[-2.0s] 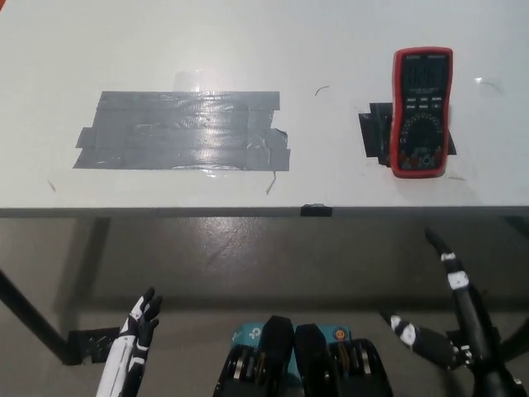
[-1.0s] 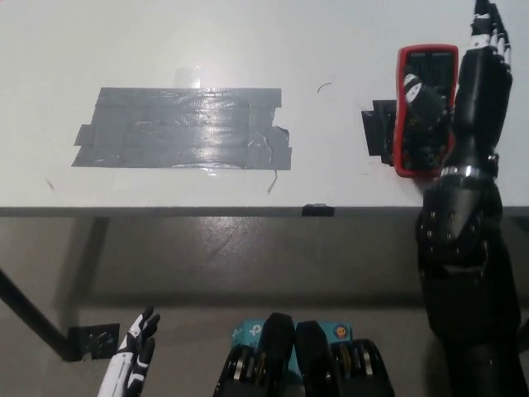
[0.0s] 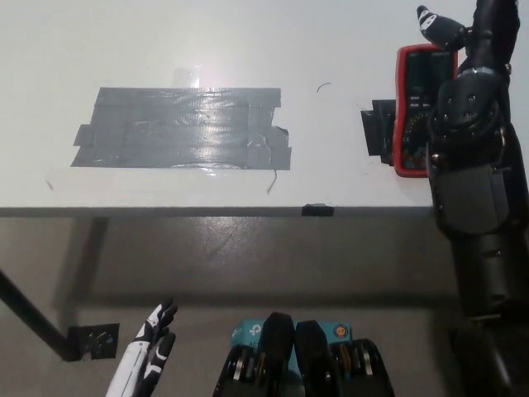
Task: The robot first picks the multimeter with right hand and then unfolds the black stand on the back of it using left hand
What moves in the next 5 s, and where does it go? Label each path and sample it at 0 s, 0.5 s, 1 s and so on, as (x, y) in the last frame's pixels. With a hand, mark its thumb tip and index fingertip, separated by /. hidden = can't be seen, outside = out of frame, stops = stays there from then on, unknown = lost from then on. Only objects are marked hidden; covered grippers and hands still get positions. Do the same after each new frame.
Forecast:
left robot hand: (173, 333)/(175, 306) (176, 331)/(179, 303) (177, 331)/(179, 303) (179, 333)/(181, 305) stops
right robot hand: (420, 7)/(492, 0) (410, 41)/(480, 0) (410, 43)/(480, 0) (395, 44)/(466, 0) (388, 71)/(448, 3) (383, 83)/(444, 11) (366, 78)/(432, 9) (371, 88)/(439, 22) (384, 103)/(450, 47) (382, 81)/(455, 25) (382, 85)/(452, 29)

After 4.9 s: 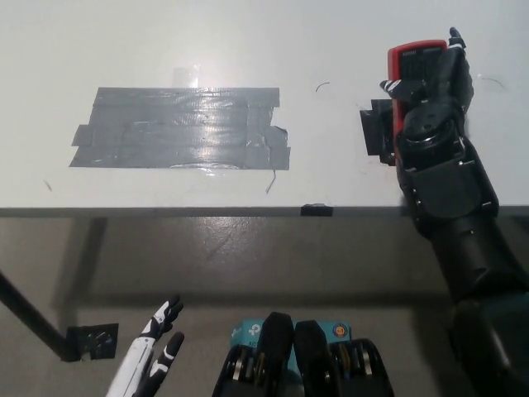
red multimeter: (423, 107) (426, 105) (414, 75) (420, 57) (402, 117) (407, 148) (425, 147) (395, 150) (340, 192) (326, 207) (322, 212)
left robot hand: (181, 333)/(182, 304) (181, 332)/(182, 303) (182, 331)/(182, 301) (183, 330)/(183, 300) (183, 331)/(183, 303) (186, 312)/(187, 282) (197, 292)/(199, 259) (207, 263)/(208, 178) (201, 313)/(203, 136) (198, 356)/(197, 134) (197, 383)/(197, 131)
right robot hand: (381, 84)/(452, 28) (384, 88)/(454, 31) (403, 34)/(467, 21) (420, 13)/(487, 14) (423, 77)/(464, 84) (440, 112)/(464, 131) (469, 112)/(483, 135) (447, 102)/(441, 116) (393, 128)/(352, 91) (378, 138)/(328, 90) (373, 144)/(325, 94)

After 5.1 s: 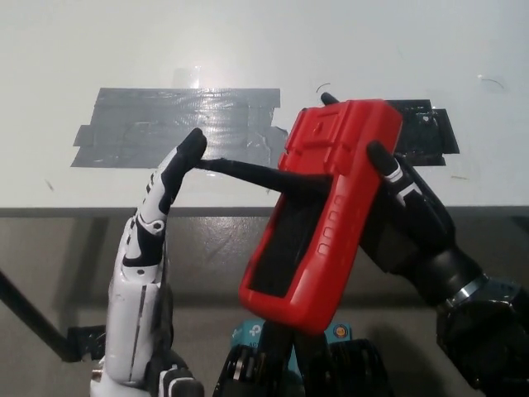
red multimeter: (322, 213) (315, 225) (318, 232) (313, 229) (334, 204) (383, 174) (387, 168) (381, 165) (379, 168) (388, 149) (425, 94)
left robot hand: (197, 388)/(198, 130) (204, 372)/(198, 130) (186, 395)/(194, 176) (183, 395)/(197, 184) (182, 395)/(192, 187) (225, 395)/(260, 202) (222, 395)/(235, 191) (256, 395)/(272, 188) (276, 390)/(346, 223) (265, 395)/(308, 220) (235, 395)/(249, 238)
right robot hand: (372, 145)/(324, 95) (366, 152)/(315, 100) (367, 158)/(315, 104) (365, 154)/(311, 98) (392, 132)/(336, 78) (450, 101)/(393, 47) (457, 94)/(398, 42) (451, 90)/(393, 37) (439, 91)/(379, 41) (448, 75)/(390, 30) (477, 34)/(436, 8)

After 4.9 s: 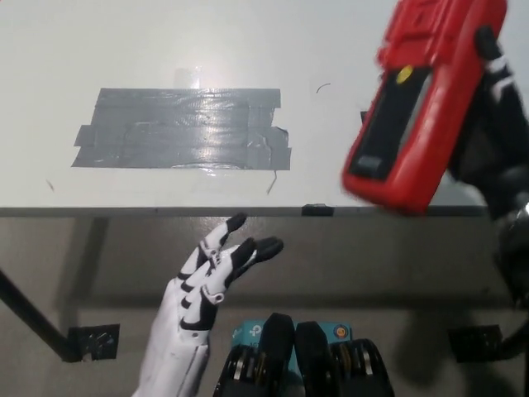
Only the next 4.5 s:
red multimeter: (425, 91) (427, 108) (422, 135) (422, 127) (435, 87) (449, 87) (409, 102) (393, 112) stops
left robot hand: (233, 395)/(252, 241) (245, 387)/(235, 230) (240, 366)/(221, 222) (224, 359)/(204, 224) (210, 353)/(187, 222) (194, 348)/(167, 218) (185, 345)/(158, 215) (183, 336)/(155, 208) (188, 273)/(168, 165) (165, 271)/(163, 219)
right robot hand: (483, 29)/(432, 0) (453, 53)/(451, 42) (417, 88)/(446, 81) (398, 90)/(439, 63) (400, 58)/(448, 10) (415, 68)/(457, 0) (425, 56)/(447, 0) (428, 3)/(459, 0) (468, 13)/(521, 0) (402, 258)/(446, 181)

